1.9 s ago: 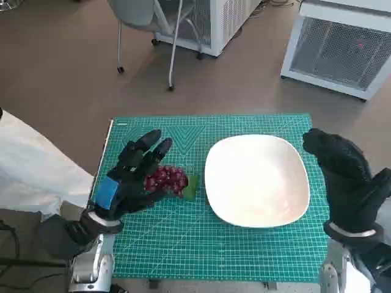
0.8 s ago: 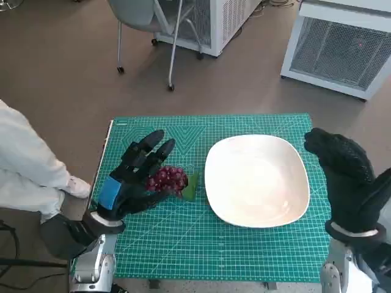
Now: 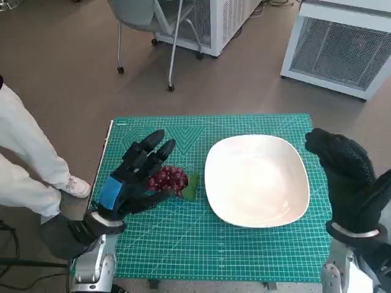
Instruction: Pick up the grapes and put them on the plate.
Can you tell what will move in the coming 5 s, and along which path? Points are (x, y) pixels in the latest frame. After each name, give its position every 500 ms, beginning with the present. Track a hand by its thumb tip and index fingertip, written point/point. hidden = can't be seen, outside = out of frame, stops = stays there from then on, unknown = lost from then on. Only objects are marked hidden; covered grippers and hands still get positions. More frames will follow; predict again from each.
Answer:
left black robot hand: (172, 192)/(174, 141) (173, 193)/(173, 135) (179, 196)/(193, 144) (181, 198)/(199, 149) (176, 196)/(191, 152) (171, 194)/(183, 156) (171, 192)/(184, 156) (171, 189)/(186, 153) (172, 188)/(187, 153) (172, 187)/(188, 156) (174, 184)/(192, 162)

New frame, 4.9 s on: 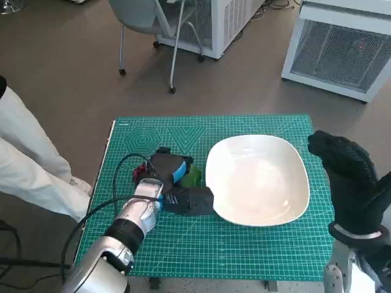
bunch of red grapes with green leaf: (169, 175) (169, 173) (169, 172) (164, 169) (159, 167) (155, 161) (156, 159) (170, 160) (206, 154) (239, 152) (251, 153)
left black robot hand: (174, 184)/(192, 162) (175, 182)/(194, 165) (175, 180)/(193, 165) (171, 177)/(188, 161) (168, 175)/(183, 157) (164, 171)/(183, 149) (165, 169)/(186, 146) (179, 170)/(198, 148) (217, 165)/(238, 146) (250, 164)/(272, 147) (261, 165)/(283, 150)

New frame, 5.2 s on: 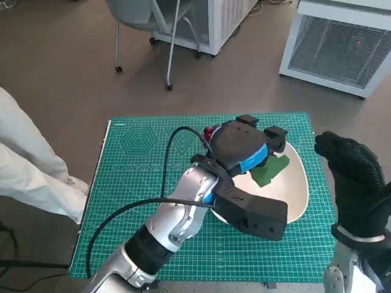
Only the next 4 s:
bunch of red grapes with green leaf: (249, 151) (253, 167) (257, 190) (259, 189) (262, 188) stops
left black robot hand: (260, 164)/(282, 150) (255, 179)/(283, 159) (257, 189)/(283, 150) (236, 180)/(258, 134) (216, 170)/(232, 117) (190, 171)/(203, 115) (162, 179)/(174, 124) (151, 182)/(163, 126) (151, 182)/(165, 125)
right black robot hand: (390, 185)/(322, 136) (390, 181)/(320, 136) (390, 179)/(318, 136) (390, 177)/(318, 134) (390, 176)/(318, 132) (390, 174)/(316, 131) (390, 171)/(314, 130) (389, 169)/(311, 130) (389, 168)/(310, 129)

